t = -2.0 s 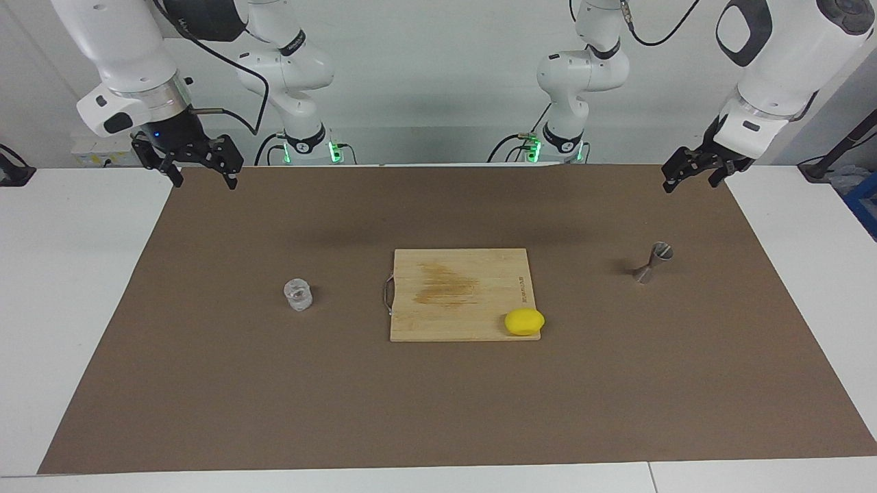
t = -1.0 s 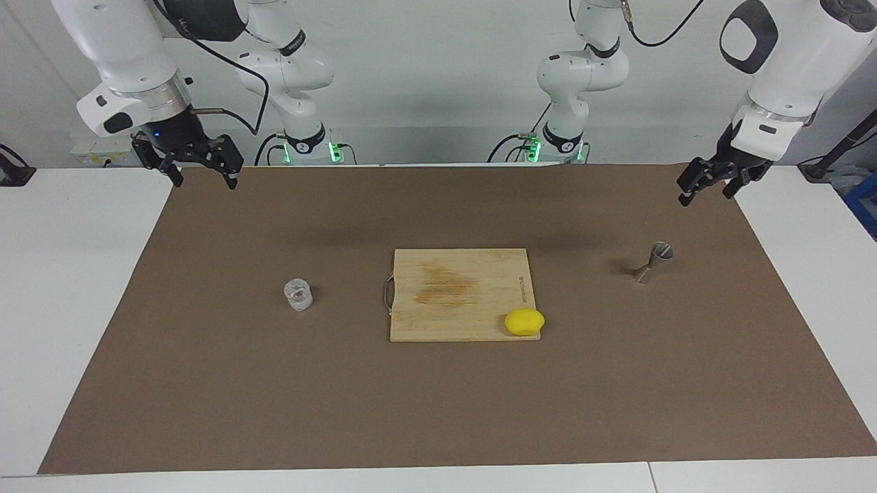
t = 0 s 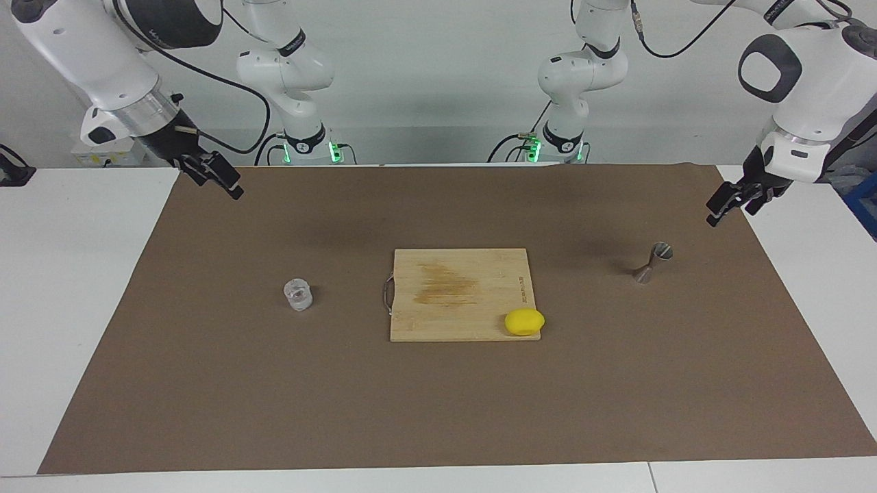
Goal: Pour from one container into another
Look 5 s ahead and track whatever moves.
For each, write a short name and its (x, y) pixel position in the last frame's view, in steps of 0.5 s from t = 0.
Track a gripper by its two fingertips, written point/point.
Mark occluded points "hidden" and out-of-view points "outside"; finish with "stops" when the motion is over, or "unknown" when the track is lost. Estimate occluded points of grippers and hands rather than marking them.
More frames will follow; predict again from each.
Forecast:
robot's left gripper: (715, 223)/(750, 212) (701, 230)/(740, 221) (660, 212)/(695, 209) (669, 203)/(698, 220) (678, 207)/(696, 238) (711, 222)/(729, 261) (690, 224)/(705, 263) (674, 220)/(682, 259) (666, 222)/(676, 257) (658, 217)/(667, 251) (670, 225)/(684, 259)
robot's right gripper: (204, 183)/(238, 195) (218, 195)/(237, 211) (220, 227)/(230, 248) (247, 235)/(246, 266) (260, 255)/(250, 292) (273, 269)/(262, 305) (283, 274)/(272, 309) (293, 276)/(281, 310) (301, 278)/(290, 311) stops

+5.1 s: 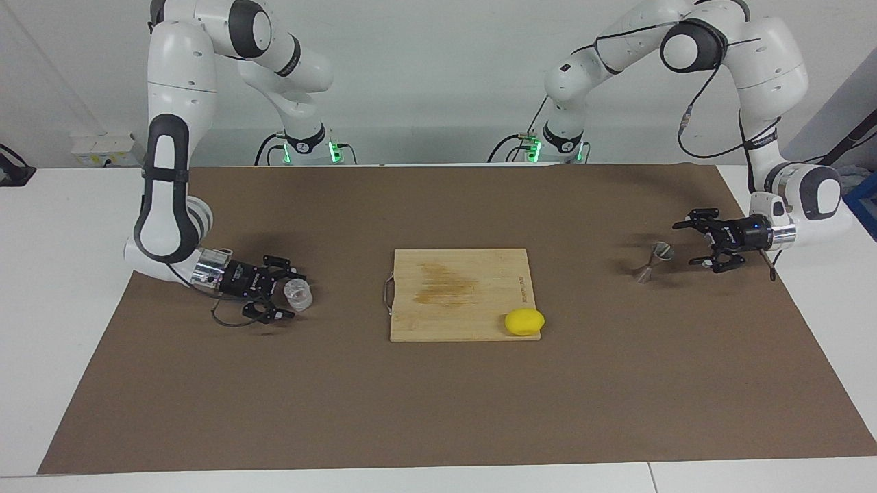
metal jigger: (654, 263) (654, 263) (654, 263) (654, 263) (654, 263) (654, 263) (653, 263) (646, 264) (614, 268) (565, 272) (546, 268)
robot's left gripper: (675, 228)/(691, 261) (671, 234)/(687, 266) (659, 238)/(674, 270) (649, 240)/(663, 273) (653, 236)/(667, 269) (653, 238)/(665, 267) (654, 244)/(662, 262) (650, 244)/(656, 263) (617, 248)/(621, 267) (565, 255)/(567, 275) (548, 249)/(551, 270)
robot's right gripper: (306, 282)/(295, 315) (305, 284)/(294, 318) (307, 284)/(298, 318) (307, 285)/(298, 317) (305, 286)/(297, 317) (306, 288)/(299, 316) (307, 290)/(300, 315) (308, 293)/(303, 312) (308, 293)/(304, 311) (303, 285)/(298, 304) (301, 276)/(296, 295)

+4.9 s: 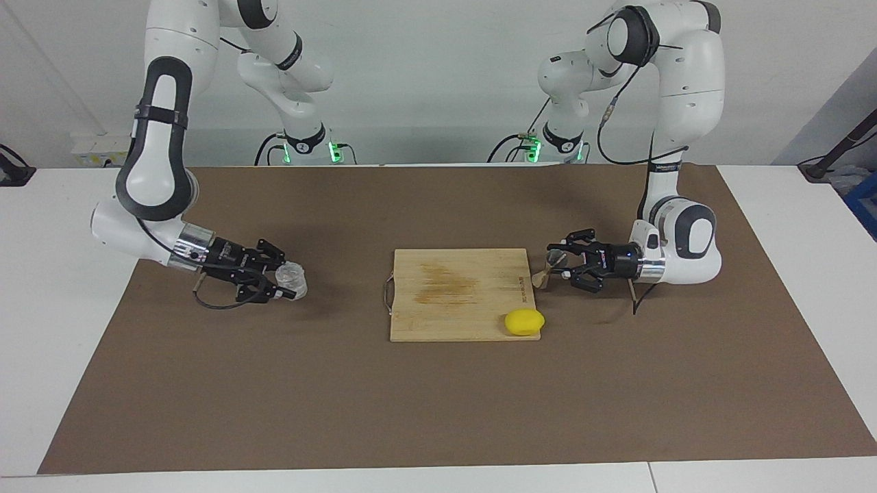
small clear glass: (290, 279) (290, 279) (291, 277) (300, 272) (302, 271) (318, 267) (344, 260) (363, 254) (378, 252) (393, 253) (408, 253)
metal jigger: (550, 268) (524, 268) (497, 270) (471, 275) (451, 275) stops
robot's left gripper: (550, 249)/(552, 270) (525, 247)/(528, 267) (491, 252)/(495, 273) (465, 256)/(470, 275) (445, 254)/(450, 273) (438, 256)/(444, 274) (441, 252)/(451, 282) (455, 255)/(468, 288) (495, 249)/(508, 281) (561, 228)/(571, 258) (626, 214)/(633, 241)
robot's right gripper: (301, 276)/(296, 295) (300, 275)/(295, 293) (299, 274)/(294, 292) (312, 268)/(307, 286) (311, 267)/(307, 285) (328, 263)/(325, 281) (351, 256)/(351, 274) (368, 250)/(370, 267) (384, 248)/(387, 266) (404, 249)/(407, 267) (412, 250)/(415, 268)

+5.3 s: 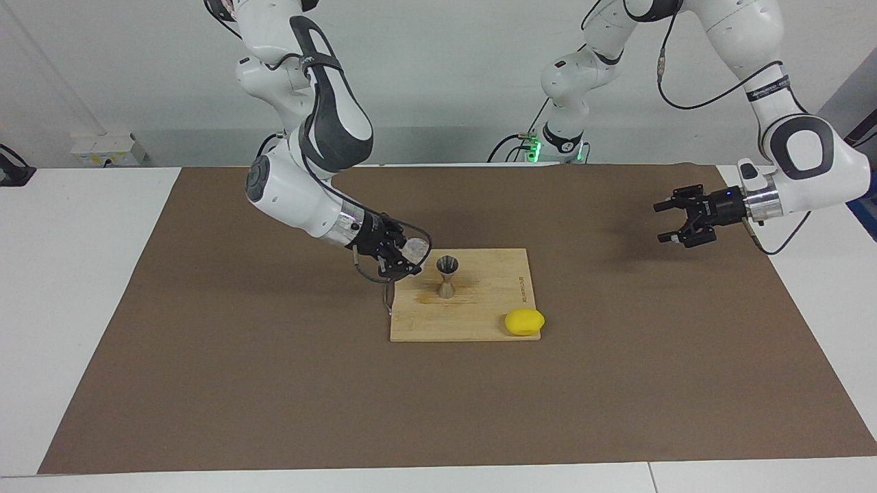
small clear glass: (415, 253) (423, 257) (427, 258) (429, 259) (431, 259) stops
robot's left gripper: (658, 210)/(663, 238) (680, 204)/(680, 236) (676, 181)/(682, 219) (663, 166)/(680, 204) (670, 164)/(708, 193) (678, 176)/(723, 197) (685, 182)/(732, 199) (687, 183)/(734, 198) (683, 188)/(728, 194) (688, 189)/(733, 190) (694, 191)/(738, 190)

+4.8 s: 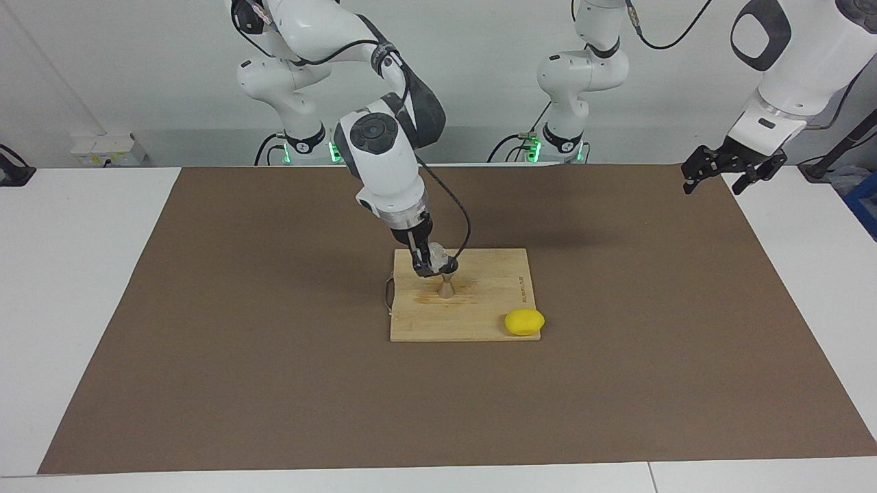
small clear glass: (436, 256) (436, 256) (437, 257) (433, 259) (433, 258) (435, 257) (438, 256) (430, 262) (405, 273) (359, 288) (325, 293)
robot's left gripper: (691, 190)/(736, 190) (695, 191)/(739, 190) (697, 193)/(741, 192) (694, 194)/(739, 192) (667, 196)/(712, 193) stops
robot's right gripper: (426, 256)/(429, 275) (427, 257)/(430, 275) (428, 258)/(431, 276) (425, 259)/(428, 277) (425, 259)/(428, 277) (426, 258)/(430, 276) (431, 256)/(434, 274) (427, 259)/(430, 278) (410, 270)/(410, 290) (361, 287)/(358, 308) (334, 284)/(331, 303)

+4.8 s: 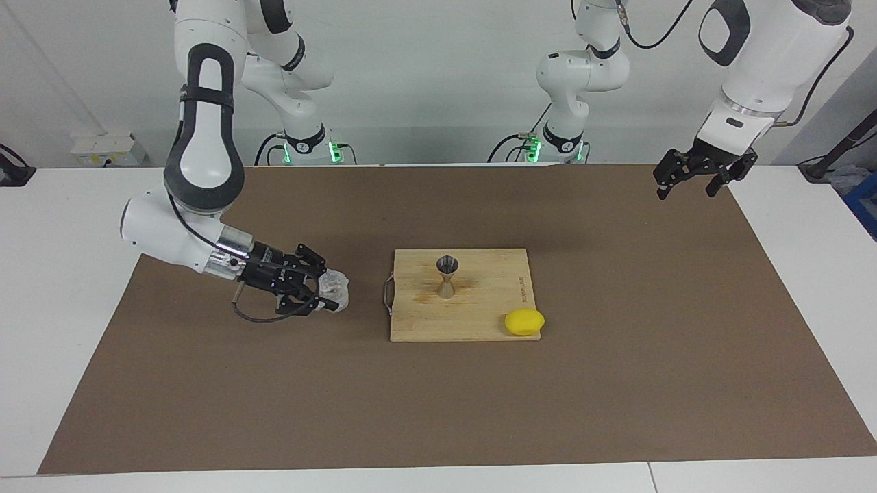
small clear glass: (333, 289) (314, 298) (297, 307) (299, 309) (303, 312) stops
robot's right gripper: (342, 285)/(338, 306) (325, 291)/(322, 310) (307, 303)/(302, 322) (308, 304)/(303, 323) (312, 307)/(307, 325) (313, 307)/(308, 326) (313, 308)/(307, 327) (312, 309)/(307, 327) (312, 309)/(307, 328) (311, 309)/(305, 329) (307, 303)/(297, 336)

